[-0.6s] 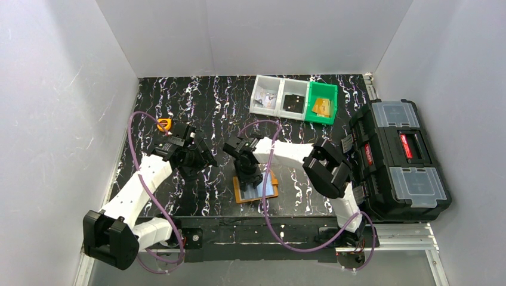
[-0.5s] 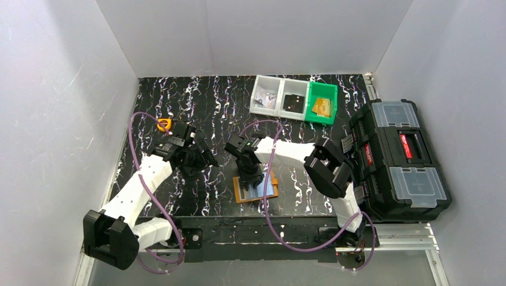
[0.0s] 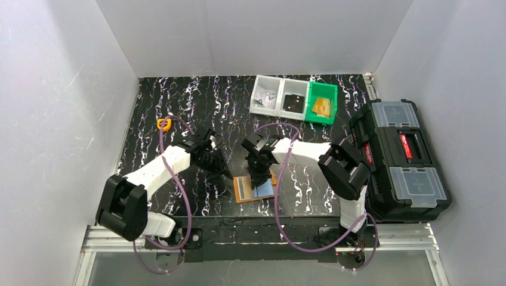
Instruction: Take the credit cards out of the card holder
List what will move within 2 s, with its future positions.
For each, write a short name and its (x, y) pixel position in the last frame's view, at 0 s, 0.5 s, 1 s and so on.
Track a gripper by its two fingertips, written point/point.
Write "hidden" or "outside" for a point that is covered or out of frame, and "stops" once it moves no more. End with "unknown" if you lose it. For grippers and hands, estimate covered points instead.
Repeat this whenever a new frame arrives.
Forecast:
robot's left gripper: (225, 182)/(232, 179) (240, 184)/(241, 184) (241, 186)/(241, 186) (239, 186)/(239, 186) (242, 179)/(242, 179)
robot's right gripper: (252, 188)/(253, 188) (250, 188)/(251, 188) (252, 185)/(258, 184) (263, 182)/(268, 182) (256, 183)/(256, 183)

